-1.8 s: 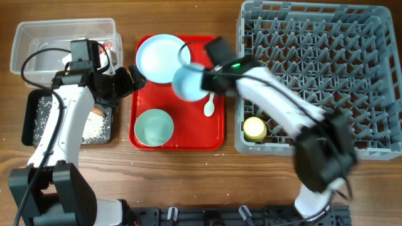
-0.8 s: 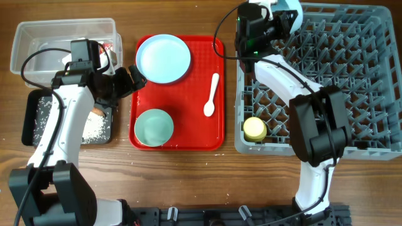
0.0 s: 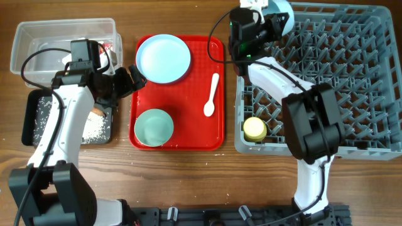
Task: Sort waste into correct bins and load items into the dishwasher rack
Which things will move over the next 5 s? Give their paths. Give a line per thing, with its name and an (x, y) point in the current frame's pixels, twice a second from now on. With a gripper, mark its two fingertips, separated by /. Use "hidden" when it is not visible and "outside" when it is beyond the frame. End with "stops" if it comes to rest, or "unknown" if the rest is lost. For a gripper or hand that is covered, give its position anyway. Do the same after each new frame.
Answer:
light blue bowl: (279, 16) (269, 27) (259, 39) (256, 41) stops
mint green bowl: (154, 127) (154, 127) (154, 127) (154, 127) (154, 127) (154, 127) (155, 125) (188, 107) (268, 70) (276, 71) (265, 88)
robot's right gripper: (287, 15)/(287, 15) (266, 22)/(275, 18) (244, 15)/(266, 9) (216, 31)/(237, 19) (174, 86)/(200, 88) (169, 123)/(181, 126) (174, 125)/(174, 125) (182, 116)/(183, 116) (289, 77)/(289, 77) (286, 70)/(287, 69) (254, 88)/(273, 71)

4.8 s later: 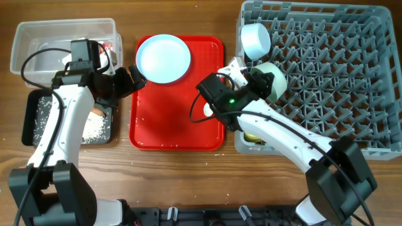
mint green bowl: (269, 82) (258, 98) stops
light blue plate: (163, 58) (163, 58) (163, 58) (163, 58) (163, 59) (162, 61) (212, 57) (261, 53) (302, 55) (295, 67) (296, 73)
robot's right gripper: (270, 76)/(271, 75) (240, 81)/(264, 65) (181, 55)/(215, 48) (175, 33)/(203, 38) (180, 50)/(191, 52) (187, 66)/(189, 67) (197, 62)/(197, 62) (289, 25)/(289, 25) (334, 37)/(335, 37) (296, 53)/(326, 42) (225, 49)/(256, 45)

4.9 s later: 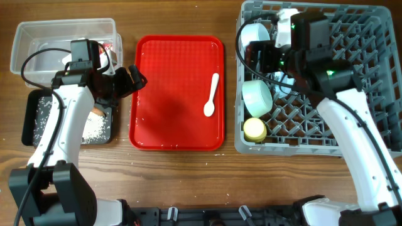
white plastic spoon: (212, 95) (212, 95) (212, 95) (210, 94) hidden hidden (297, 126) (290, 128) stops
robot's right gripper: (244, 49)/(277, 45) (193, 76)/(218, 75) (204, 98)/(217, 98) (209, 96)/(213, 95) (212, 92)/(213, 92) (315, 107)/(316, 107) (295, 110)/(298, 126) (288, 102)/(318, 121) (280, 94)/(316, 100) (291, 108)/(329, 102) (282, 116)/(316, 110)

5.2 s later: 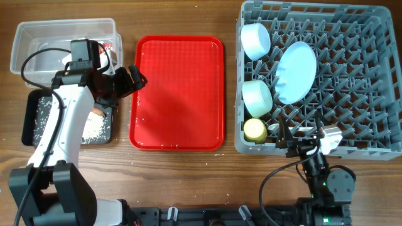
robot's left gripper: (121, 94)/(146, 81) (121, 94)/(146, 81) (120, 94)/(145, 81) (113, 79)/(143, 75) (106, 111)/(137, 110) (109, 120)/(139, 119) stops

